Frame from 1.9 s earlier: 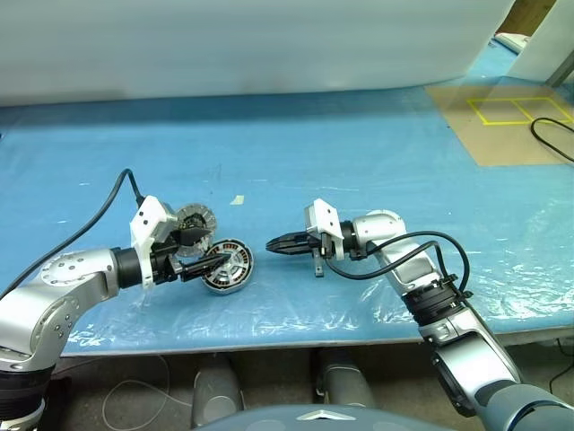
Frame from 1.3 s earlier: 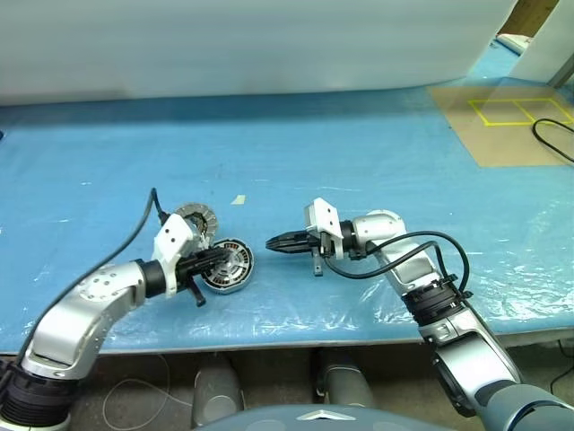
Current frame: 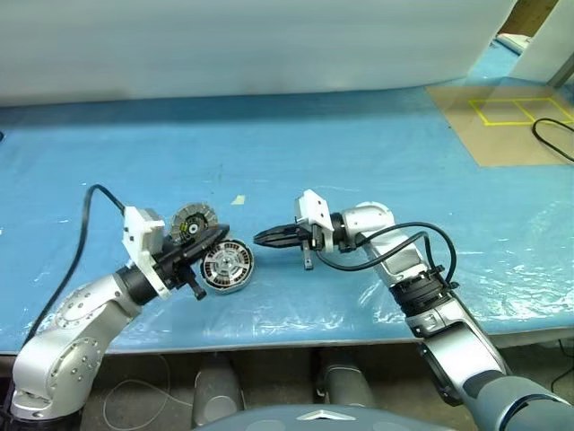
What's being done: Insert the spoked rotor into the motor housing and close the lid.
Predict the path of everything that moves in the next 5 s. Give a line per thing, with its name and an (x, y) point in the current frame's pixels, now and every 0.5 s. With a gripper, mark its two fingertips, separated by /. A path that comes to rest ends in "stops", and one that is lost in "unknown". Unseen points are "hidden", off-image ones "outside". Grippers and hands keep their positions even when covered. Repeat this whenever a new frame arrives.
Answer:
round silver motor lid: (192, 229) (192, 229) (192, 229) (196, 228) (219, 250) (235, 265) (233, 265) (232, 265) (232, 266) (231, 266) (227, 266)
left gripper: (228, 225)/(230, 229) (141, 151)/(143, 154) (162, 193)/(165, 196) (191, 203)/(194, 207) (214, 226)/(216, 230) (226, 244)/(228, 247) (211, 251)/(213, 254) (192, 281)/(195, 285) (181, 291)/(184, 294) (195, 280)/(197, 283) (196, 278)/(198, 281)
right gripper: (254, 237)/(254, 241) (253, 245)/(253, 249) (261, 251)/(261, 254) (260, 244)/(260, 248) (262, 243)/(262, 246) (258, 239)/(258, 243) (232, 234)/(231, 242) (230, 233)/(229, 277) (222, 244)/(225, 286) (222, 248)/(224, 281) (217, 249)/(219, 282)

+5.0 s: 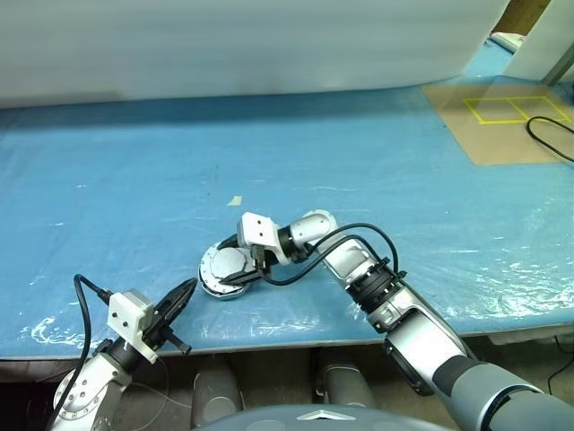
left gripper: (196, 278)/(198, 281) (193, 277)/(196, 279) (193, 276)/(196, 278) (194, 273)/(196, 276) (194, 271)/(197, 273) (195, 270)/(197, 272) (204, 256)/(207, 259) (208, 254)/(210, 258) (211, 258)/(213, 261) (214, 260)/(216, 263) (216, 259)/(219, 263)
right gripper: (217, 249)/(219, 282) (217, 249)/(218, 282) (213, 246)/(211, 278) (210, 247)/(209, 281) (209, 251)/(209, 285) (211, 249)/(211, 282) (212, 249)/(212, 282) (215, 247)/(213, 286) (223, 246)/(222, 277) (233, 255)/(236, 268) (239, 260)/(244, 263)

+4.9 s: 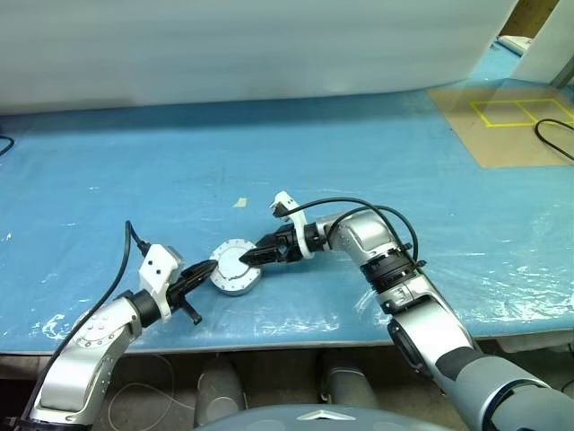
round silver motor housing: (235, 268) (235, 269) (232, 272) (230, 273) (222, 205) (229, 183) (219, 187) (211, 196) (216, 196) (196, 196) (169, 197)
round silver motor lid: (235, 264) (234, 265) (230, 268) (227, 270) (221, 199) (228, 176) (217, 180) (209, 191) (215, 192) (195, 192) (168, 192)
left gripper: (216, 260)/(219, 263) (216, 259)/(219, 262) (214, 257)/(217, 260) (215, 249)/(218, 252) (167, 209)/(167, 220) (191, 196)/(191, 208) (210, 187)/(209, 200) (211, 183)/(211, 197) (214, 182)/(214, 196) (193, 182)/(193, 196) (165, 183)/(167, 197)
right gripper: (239, 260)/(244, 262) (239, 263)/(245, 266) (243, 261)/(247, 270) (242, 260)/(246, 271) (239, 196)/(243, 208) (247, 176)/(249, 190) (238, 180)/(241, 193) (230, 188)/(234, 201) (232, 181)/(236, 198) (232, 175)/(236, 194) (231, 171)/(236, 189)

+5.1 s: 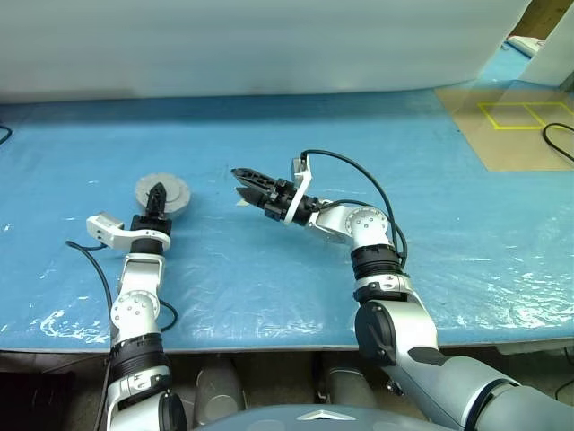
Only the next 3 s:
round silver motor housing: (163, 198) (157, 204) (143, 210) (143, 210) (143, 210) (138, 212) (137, 212)
round silver motor lid: (162, 192) (157, 198) (142, 205) (142, 205) (142, 205) (137, 207) (135, 207)
left gripper: (160, 183)/(161, 197) (154, 189)/(156, 201) (130, 192)/(139, 206) (126, 195)/(143, 213) (169, 196)/(198, 216) (195, 211)/(223, 234) (200, 215)/(228, 240)
right gripper: (231, 171)/(236, 189) (226, 169)/(231, 186) (223, 171)/(229, 188) (232, 193)/(233, 202) (267, 198)/(256, 222) (281, 212)/(269, 244) (280, 215)/(270, 250)

